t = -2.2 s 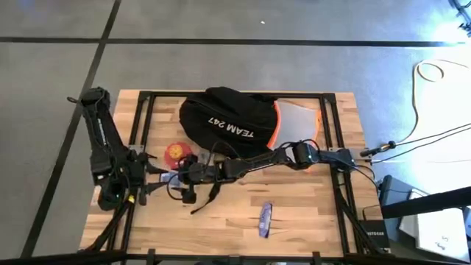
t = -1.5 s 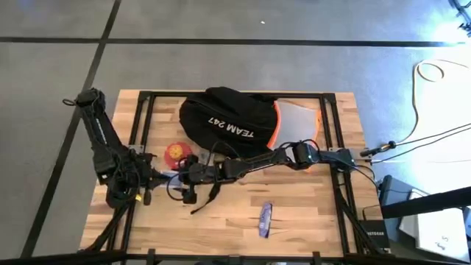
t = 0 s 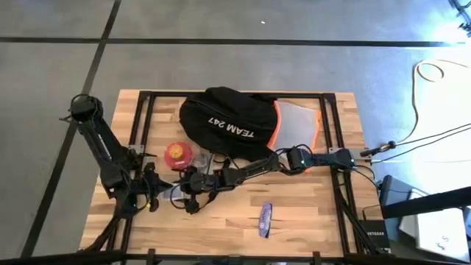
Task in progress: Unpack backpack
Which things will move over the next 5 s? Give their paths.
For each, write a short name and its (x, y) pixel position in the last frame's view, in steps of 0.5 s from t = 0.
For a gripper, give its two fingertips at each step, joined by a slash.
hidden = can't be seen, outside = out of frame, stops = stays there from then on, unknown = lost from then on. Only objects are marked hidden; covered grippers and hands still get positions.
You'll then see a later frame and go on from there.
left gripper: (174, 185)/(173, 188) (177, 188)/(176, 190) (179, 189)/(178, 192) (179, 190)/(179, 193) (180, 192)/(179, 194) (180, 197)/(179, 198) (201, 202)/(201, 204) (223, 208)/(222, 209) (232, 209)/(231, 211) stops
right gripper: (174, 183)/(177, 199) (175, 185)/(178, 201) (175, 185)/(178, 203) (174, 184)/(177, 204) (176, 184)/(179, 206) (193, 188)/(191, 213) (229, 203)/(233, 222) (266, 218)/(276, 231) (278, 217)/(283, 227) (273, 206)/(270, 217) (268, 205)/(267, 219)

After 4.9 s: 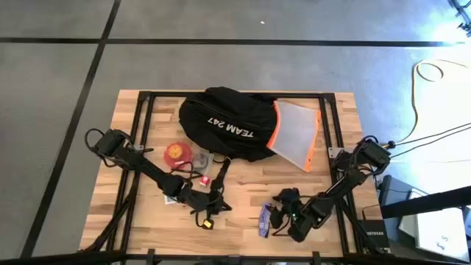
purple snack packet: (265, 219) (265, 219) (265, 219) (265, 219) (265, 219) (265, 219) (265, 219) (266, 219) (261, 218) (228, 211) (202, 191)
left gripper: (232, 208)/(231, 210) (231, 208)/(230, 209) (230, 209)/(229, 210) (229, 210)/(229, 212) (229, 211)/(228, 213) (229, 211)/(228, 213) (229, 211)/(228, 213) (229, 211)/(228, 213) (227, 211)/(227, 213) (194, 201)/(193, 202) (171, 195)/(170, 197)
right gripper: (269, 205)/(266, 219) (267, 205)/(268, 222) (264, 206)/(269, 222) (261, 208)/(270, 222) (259, 211)/(272, 221) (260, 209)/(274, 221) (261, 209)/(272, 220) (261, 211)/(269, 219) (259, 210)/(267, 219) (228, 205)/(235, 213) (200, 185)/(206, 194)

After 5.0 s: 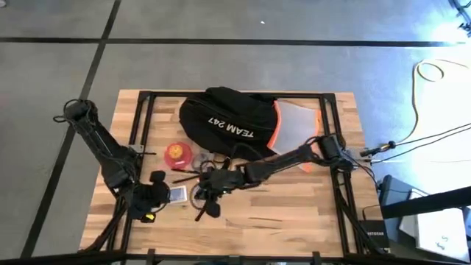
mesh pouch with orange trim: (294, 135) (294, 135) (294, 135) (294, 135) (294, 135) (294, 135) (294, 135) (294, 135) (295, 136) (298, 139) (302, 142)
left gripper: (171, 195)/(170, 197) (177, 194)/(176, 196) (188, 183)/(188, 185) (199, 173)/(200, 175) (199, 173)/(200, 176) (199, 174)/(200, 177) (208, 183)/(208, 185) (210, 186)/(210, 188) (212, 180)/(213, 191) (212, 175)/(214, 193) (212, 175)/(214, 193)
right gripper: (200, 185)/(206, 194) (203, 182)/(209, 195) (225, 174)/(232, 187) (247, 166)/(255, 180) (235, 154)/(240, 168) (225, 144)/(229, 158) (225, 148)/(228, 156) (226, 150)/(227, 154) (225, 145)/(225, 148) (229, 129)/(230, 131) (243, 111)/(243, 115)

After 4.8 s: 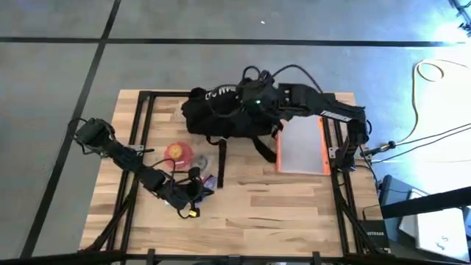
black backpack: (231, 113) (234, 136) (234, 136) (234, 136) (233, 133) (232, 130) (237, 138) (246, 154) (255, 171) (263, 205) (263, 191)
mesh pouch with orange trim: (302, 142) (302, 142) (302, 142) (302, 142) (302, 142) (302, 142) (302, 147) (303, 155) (304, 163) (306, 188) (306, 188)
right gripper: (239, 110)/(240, 113) (249, 113)/(249, 118) (243, 138)/(245, 146) (237, 163)/(241, 173) (235, 163)/(239, 171) (235, 156)/(238, 161) (247, 159)/(248, 162) (265, 168)/(267, 170) (283, 177)/(286, 179) (302, 206)/(305, 208) (296, 192)/(299, 194)

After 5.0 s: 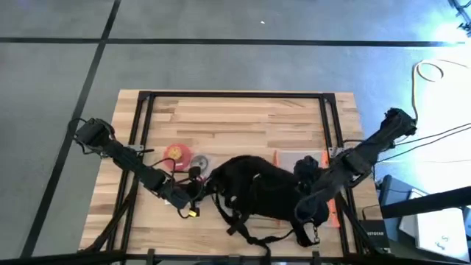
black backpack: (263, 191) (266, 187) (269, 184) (269, 180) (265, 177) (263, 177) (269, 176) (273, 177) stops
left gripper: (212, 175)/(214, 193) (222, 166)/(222, 184) (231, 157)/(231, 175) (231, 151)/(228, 168) (216, 150)/(208, 164) (227, 142)/(219, 156) (241, 154)/(237, 163) (241, 158)/(240, 161) stops
right gripper: (296, 192)/(299, 194) (290, 182)/(293, 186) (283, 172)/(287, 177) (281, 163)/(286, 171) (284, 155)/(289, 168) (284, 150)/(289, 166) (293, 144)/(295, 159) (305, 136)/(308, 154) (284, 142)/(287, 160) (262, 149)/(266, 165) (249, 153)/(253, 169)

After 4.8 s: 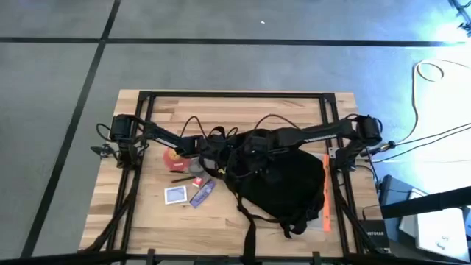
right gripper: (249, 152)/(253, 169) (248, 154)/(253, 169) (247, 158)/(251, 170) (246, 163)/(248, 169) (248, 163)/(250, 166) (258, 155)/(260, 158) (263, 148)/(263, 151) (270, 135)/(272, 137) (272, 132)/(277, 134) (264, 130)/(277, 138) (261, 124)/(276, 139)

